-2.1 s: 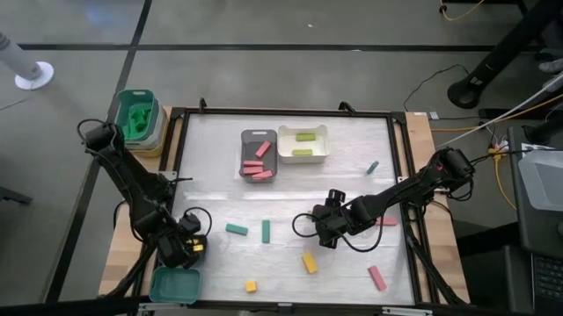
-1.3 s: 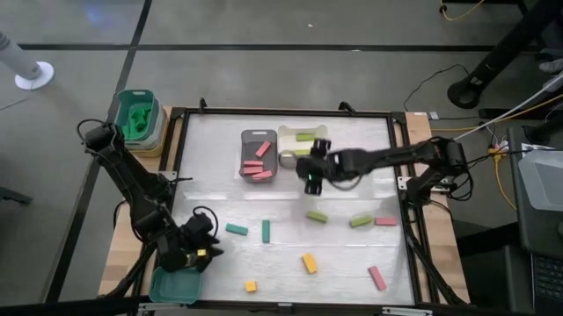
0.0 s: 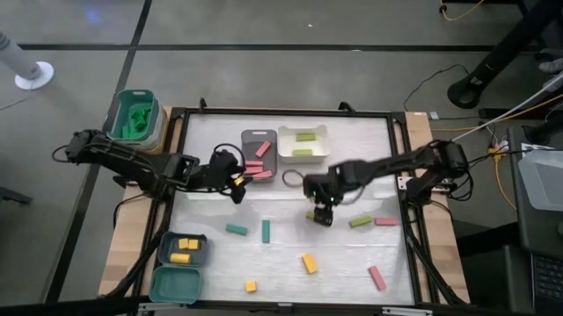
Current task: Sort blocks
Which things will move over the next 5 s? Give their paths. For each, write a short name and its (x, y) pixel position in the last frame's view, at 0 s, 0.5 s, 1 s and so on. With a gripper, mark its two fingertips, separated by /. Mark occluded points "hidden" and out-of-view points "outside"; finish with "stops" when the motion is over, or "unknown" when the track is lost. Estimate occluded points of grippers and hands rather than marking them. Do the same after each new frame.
lime green block: (317, 217) (317, 217) hidden hidden hidden (309, 145) stops
robot's right gripper: (318, 215)/(322, 202) (318, 224)/(324, 212) (321, 220)/(327, 208) (321, 215)/(323, 210) (298, 185)/(300, 181) (303, 143)/(307, 136) (328, 154)/(334, 142) (359, 168)/(363, 154) (373, 174)/(373, 162) (375, 174)/(375, 164) (375, 176)/(375, 172)

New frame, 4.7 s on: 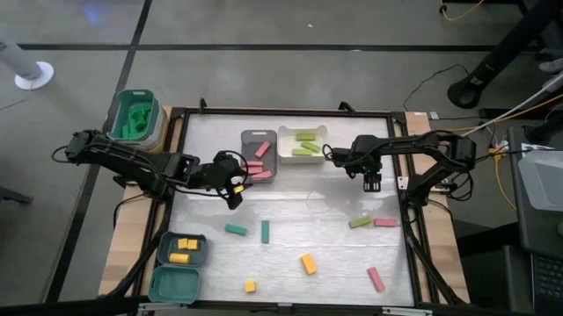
teal block: hidden hidden hidden (275, 168) (272, 169) (269, 170) (267, 172) (267, 172) (267, 174) (265, 175) (216, 216)
robot's left gripper: (249, 174)/(253, 184) (248, 174)/(253, 184) (247, 171)/(251, 181) (256, 160)/(260, 170) (261, 167)/(264, 178) (263, 165)/(265, 176) (264, 170)/(264, 174) (263, 167)/(265, 176) (264, 173)/(265, 176) (262, 175)/(262, 177) (226, 206)/(225, 208)
robot's right gripper: (376, 176)/(376, 166) (367, 180)/(367, 177) (307, 169)/(308, 166) (277, 171)/(277, 167) (273, 174)/(274, 170) (270, 173)/(270, 169) (269, 177)/(269, 173) (268, 177)/(268, 173) (269, 177)/(268, 173) (269, 178)/(269, 173) (270, 182)/(270, 171)

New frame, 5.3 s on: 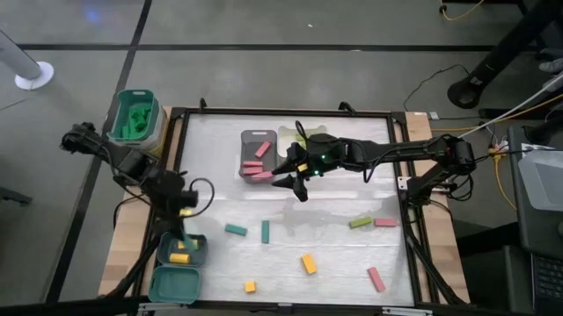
teal block: (187, 241) (171, 266) (182, 278) (193, 283) stops
robot's left gripper: (186, 236)/(185, 238) (163, 259)/(162, 261) (168, 271)/(168, 276) (176, 267)/(174, 274) (215, 239)/(212, 246) (234, 218)/(233, 226) (234, 224)/(231, 231) (232, 226)/(230, 230) (218, 244)/(216, 247) (175, 273)/(171, 277) (171, 276)/(168, 283)
robot's right gripper: (272, 184)/(272, 173) (275, 185)/(275, 175) (275, 184)/(276, 174) (275, 184)/(276, 174) (275, 184)/(276, 174) (275, 184)/(276, 174) (275, 184)/(276, 174) (275, 184)/(276, 174) (276, 189)/(277, 179) (290, 228)/(288, 217) (297, 247)/(296, 233)

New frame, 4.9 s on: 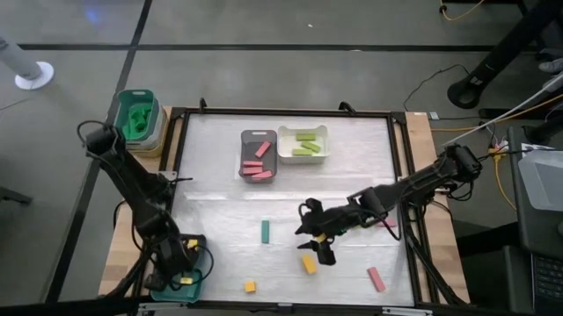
long yellow block: (309, 263) (309, 263) hidden hidden (309, 263) (309, 264) (309, 264) (310, 264) (290, 242) (266, 215) (242, 188)
robot's left gripper: (171, 276)/(168, 282) (172, 275)/(169, 284) (173, 274)/(169, 284) (173, 274)/(169, 284) (173, 274)/(168, 284) (174, 274)/(169, 284) (176, 275)/(171, 285) (178, 274)/(174, 284) (193, 264)/(192, 273) (224, 219)/(225, 229) (237, 203)/(241, 208)
robot's right gripper: (298, 247)/(296, 233) (297, 245)/(302, 237) (301, 267)/(308, 260) (300, 267)/(309, 261) (306, 264)/(315, 258) (302, 265)/(311, 260) (302, 264)/(311, 259) (303, 262)/(309, 258) (286, 245)/(290, 240) (239, 202)/(241, 199) (233, 179)/(233, 176)

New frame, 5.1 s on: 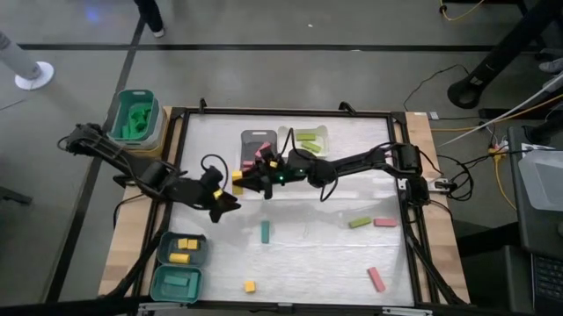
long yellow block: (238, 183) (238, 180) (238, 180) (227, 193) (210, 212) (193, 232) (194, 244) (195, 254) (193, 253) (193, 254) hidden
robot's left gripper: (237, 200)/(241, 206) (237, 188)/(239, 193) (240, 181)/(242, 187) (240, 182)/(242, 186) (233, 203)/(234, 208) (189, 234)/(188, 241) (183, 243)/(183, 252) (198, 248)/(197, 258) (238, 243)/(237, 254) (254, 276)/(252, 288) (255, 281)/(253, 293)
robot's right gripper: (233, 179)/(233, 176) (234, 177)/(233, 173) (234, 179)/(233, 175) (234, 180)/(233, 176) (238, 194)/(233, 187) (240, 207)/(237, 200) (241, 210)/(240, 203) (241, 210)/(240, 203) (252, 223)/(249, 217) (259, 229)/(256, 223) (261, 230)/(259, 224)

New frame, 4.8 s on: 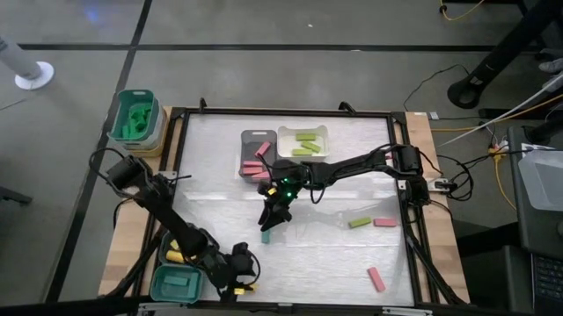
yellow cube: (251, 286) (251, 286) (251, 286) (251, 286) (251, 287) (247, 284) (239, 278) (230, 273) (200, 252) stops
robot's left gripper: (255, 277)/(253, 289) (252, 278)/(249, 290) (249, 281)/(247, 293) (250, 280)/(248, 292) (250, 280)/(248, 292) (253, 282)/(251, 294) (256, 281)/(255, 288) (234, 272)/(234, 279) (186, 257)/(189, 263) (183, 254)/(191, 260) (237, 226)/(244, 226)
robot's right gripper: (261, 230)/(259, 224) (261, 230)/(259, 223) (261, 230)/(258, 223) (260, 229)/(257, 222) (260, 229)/(257, 222) (258, 228)/(256, 220) (258, 227)/(255, 219) (263, 228)/(256, 219) (274, 229)/(265, 215) (280, 226)/(270, 214) (281, 222)/(272, 209)

